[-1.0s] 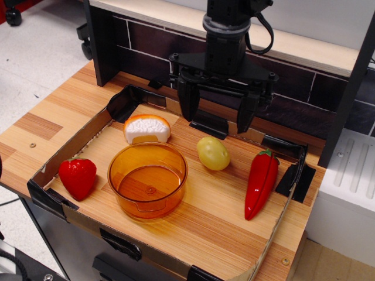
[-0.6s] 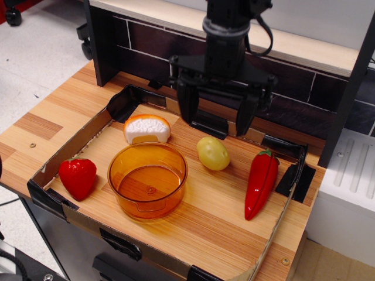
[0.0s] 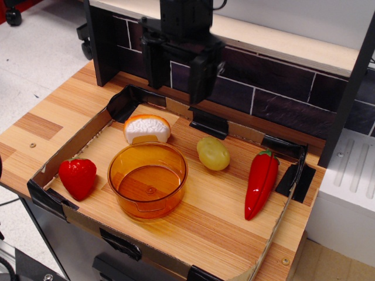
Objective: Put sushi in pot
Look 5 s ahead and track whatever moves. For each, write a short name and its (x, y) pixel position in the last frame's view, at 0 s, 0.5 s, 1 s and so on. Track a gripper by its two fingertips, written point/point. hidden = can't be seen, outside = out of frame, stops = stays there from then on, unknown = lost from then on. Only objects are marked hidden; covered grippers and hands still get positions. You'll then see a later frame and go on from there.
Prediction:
orange and white sushi: (147, 131) (147, 131) (147, 131) (147, 131) (147, 131) (146, 125) (145, 124) (146, 101) (145, 128) (143, 153) (148, 170)
black robot gripper: (158, 87)/(197, 102) (164, 90)/(183, 112) (153, 100)/(167, 125) (146, 104)/(159, 129) (141, 109)/(155, 135) (145, 118)/(153, 129) (145, 120)/(152, 129) (145, 98)/(151, 107) (142, 123)/(146, 134) (141, 148)/(145, 160) (148, 167)/(151, 179)

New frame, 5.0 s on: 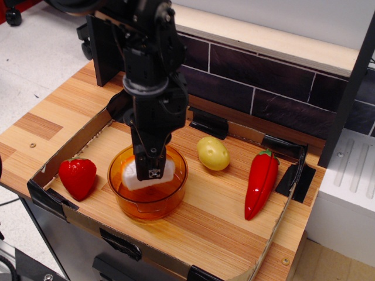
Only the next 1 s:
orange and white sushi: (148, 170) (153, 182) (155, 182)
black robot gripper: (148, 167)/(151, 179) (147, 164)/(153, 181) (137, 126)/(148, 157)

